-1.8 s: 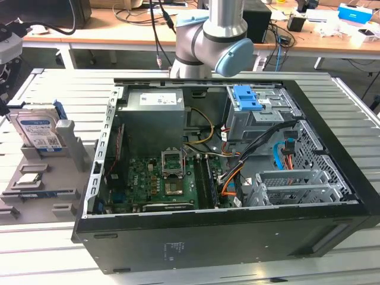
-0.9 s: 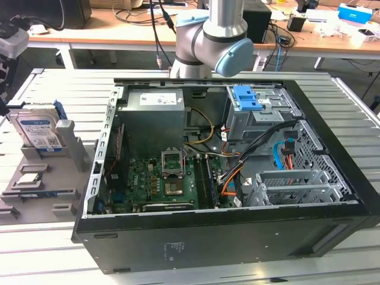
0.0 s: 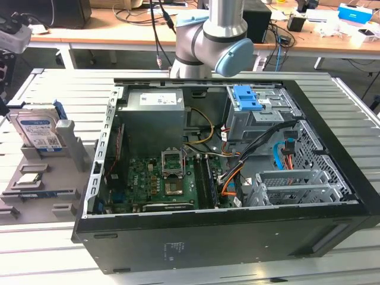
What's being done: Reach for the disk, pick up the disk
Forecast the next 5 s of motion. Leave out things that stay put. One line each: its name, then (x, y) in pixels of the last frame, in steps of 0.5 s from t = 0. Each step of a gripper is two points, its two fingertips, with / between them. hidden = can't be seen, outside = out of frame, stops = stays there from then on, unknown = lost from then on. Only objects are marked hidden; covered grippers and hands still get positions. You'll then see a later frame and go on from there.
gripper: outside outside outside outside outside outside outside (1, 109)/outside (4, 104)/outside (10, 97)/(2, 109) (14, 97)/(7, 109)

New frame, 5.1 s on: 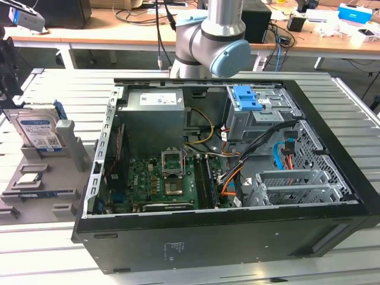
gripper: (14, 98)/(7, 110) (17, 102)/(10, 114) (19, 104)/(12, 116) (21, 107)/(15, 119) (26, 110)/(21, 122) (30, 114)/(24, 125) (31, 116)/(25, 128) (27, 117)/(22, 129) stops

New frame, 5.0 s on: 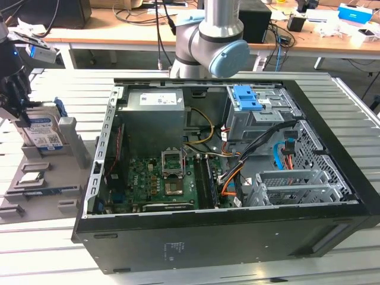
hard disk in blue caddy: (43, 128) (43, 128) (43, 128) (43, 128) (43, 128) (43, 128) (41, 125) (39, 120) (37, 115) (34, 110) (32, 105)
gripper: (26, 119)/(22, 128) (27, 119)/(23, 128) (27, 120)/(23, 128) (27, 120)/(23, 128) (27, 120)/(23, 128) (26, 119)/(22, 127) (24, 116)/(20, 124) (22, 110)/(17, 119) (18, 104)/(14, 112) (16, 100)/(11, 108) (14, 95)/(9, 103)

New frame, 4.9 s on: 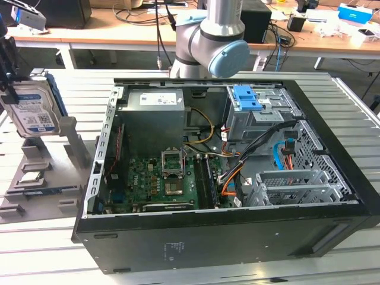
hard disk in blue caddy: (33, 106) (30, 101) (27, 95) (24, 88) (21, 81) (17, 72) (13, 62) (8, 52) (4, 42) (4, 35) (9, 35)
gripper: (14, 96)/(9, 105) (10, 90)/(5, 98) (8, 85)/(2, 93) (4, 77)/outside outside outside outside outside outside outside outside

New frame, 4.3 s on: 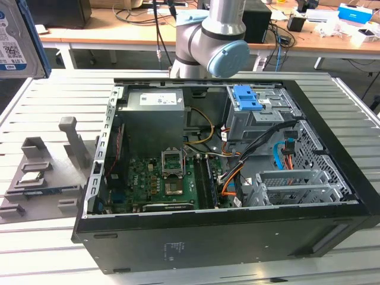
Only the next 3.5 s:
hard disk in blue caddy: (1, 36) (7, 35) (13, 35) (22, 34) (44, 35) (65, 35) (82, 35) (99, 36)
gripper: outside outside outside outside (19, 16)/(13, 23) (39, 17)/(34, 23) (57, 17)/(53, 24) (76, 18)/(73, 24)

